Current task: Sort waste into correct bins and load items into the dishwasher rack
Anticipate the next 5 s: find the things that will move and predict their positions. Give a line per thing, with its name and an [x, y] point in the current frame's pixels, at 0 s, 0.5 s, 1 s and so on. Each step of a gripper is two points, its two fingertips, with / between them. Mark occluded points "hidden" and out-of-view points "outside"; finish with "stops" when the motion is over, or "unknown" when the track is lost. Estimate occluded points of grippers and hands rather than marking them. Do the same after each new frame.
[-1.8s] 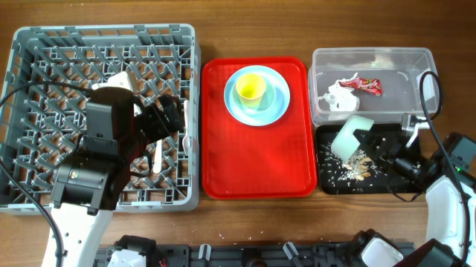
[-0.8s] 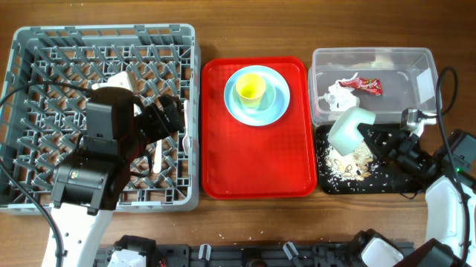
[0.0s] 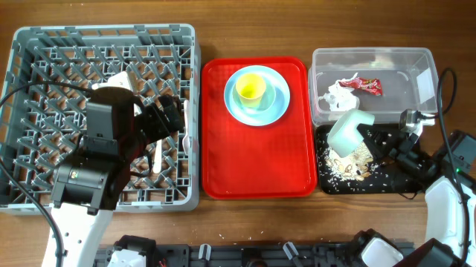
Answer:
mint green bowl: [350, 133] [327, 138] [292, 139] [276, 153] [268, 158] [267, 154] [264, 155] [264, 155] [264, 155] [259, 157] [238, 165]
robot's left gripper: [141, 115]/[178, 100] [141, 115]/[178, 100] [141, 115]/[178, 100] [141, 115]/[178, 100] [141, 115]/[178, 100] [141, 115]/[178, 100] [141, 114]/[178, 100] [141, 124]/[178, 109] [177, 146]/[194, 141] [258, 155]/[261, 156] [223, 156]/[223, 156]
robot's right gripper: [359, 127]/[359, 127] [328, 128]/[328, 129] [279, 143]/[279, 143] [253, 158]/[253, 158] [258, 147]/[288, 142] [331, 140]/[372, 153] [317, 134]/[357, 145] [306, 125]/[344, 135] stops

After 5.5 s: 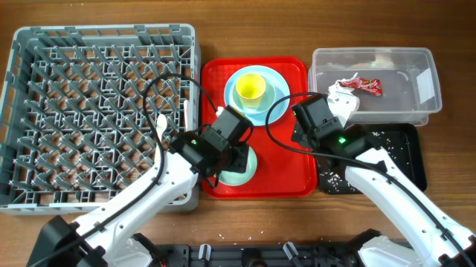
mint green bowl: [235, 164] [234, 159] [224, 135] [215, 111] [184, 48] [168, 71] [167, 80] stops
robot's left gripper: [229, 154]/[246, 157] [245, 171]/[255, 175] [247, 171]/[247, 171] [231, 105]/[231, 105] [178, 40]/[178, 40] [158, 58]/[158, 56] [125, 57]/[113, 39] [172, 27]/[162, 9] [223, 41]/[227, 17] [254, 61]/[288, 61] [265, 70]/[279, 73]

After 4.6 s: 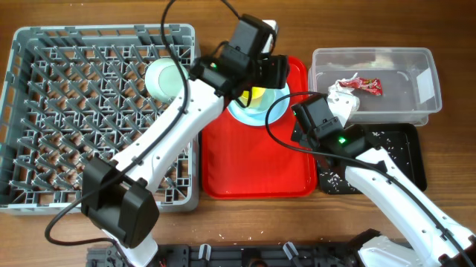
yellow cup: [251, 90] [251, 90] [252, 93] [252, 95] hidden [163, 111] [150, 112] [146, 109] [141, 112] [135, 117] [129, 122]
robot's left gripper: [264, 66]/[286, 69] [263, 76]/[278, 79] [259, 96]/[266, 97] [259, 91]/[259, 91] [202, 84]/[202, 84] [161, 103]/[161, 102] [134, 103]/[134, 103] [134, 100]/[134, 99] [124, 124]/[120, 105] [99, 113]/[101, 89] [99, 109]/[114, 97]

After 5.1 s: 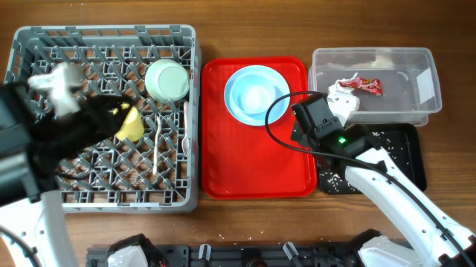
light blue bowl: [254, 95] [254, 95] [254, 95] [244, 98] [191, 115] [177, 115] [171, 123] [167, 125] [162, 125] [163, 125] [162, 129]
robot's left gripper: [124, 103]/[133, 99] [247, 94]/[260, 96] [266, 111]/[278, 114] [268, 91]/[268, 91] [202, 103]/[202, 103] [178, 98]/[178, 98] [161, 110]/[165, 99] [128, 101]/[144, 77] [163, 113]/[163, 113] [166, 112]/[166, 112] [162, 136]/[163, 136]

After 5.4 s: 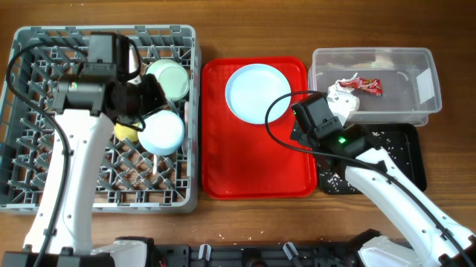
light blue plate: [258, 93] [258, 93] [255, 97] [243, 112] [242, 113] [240, 114] [219, 47] [136, 51] [142, 62] [143, 59] [143, 58]
robot's left gripper: [159, 102]/[164, 100] [248, 86]/[248, 86] [243, 121]/[243, 121] [229, 96]/[248, 92] [274, 119]/[287, 119] [274, 120]/[274, 120] [234, 35]/[234, 35] [134, 30]/[134, 30] [127, 49]/[139, 36] [101, 39]/[124, 15] [86, 35]/[115, 13]

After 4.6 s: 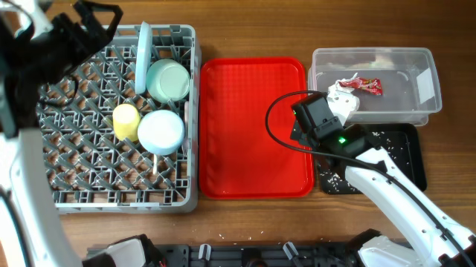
robot's left gripper: [94, 34]/[121, 12] [86, 35]/[115, 13] [86, 35]/[115, 13] [86, 35]/[115, 13] [86, 35]/[115, 13] [86, 35]/[115, 13] [86, 35]/[115, 13] [90, 88]/[129, 70] [99, 137]/[144, 148] [120, 130]/[157, 134] [112, 145]/[148, 137]
robot's right gripper: [305, 122]/[343, 132] [305, 122]/[343, 132] [358, 62]/[410, 63] [380, 123]/[429, 122] [339, 135]/[377, 134] [334, 138]/[375, 133] stops

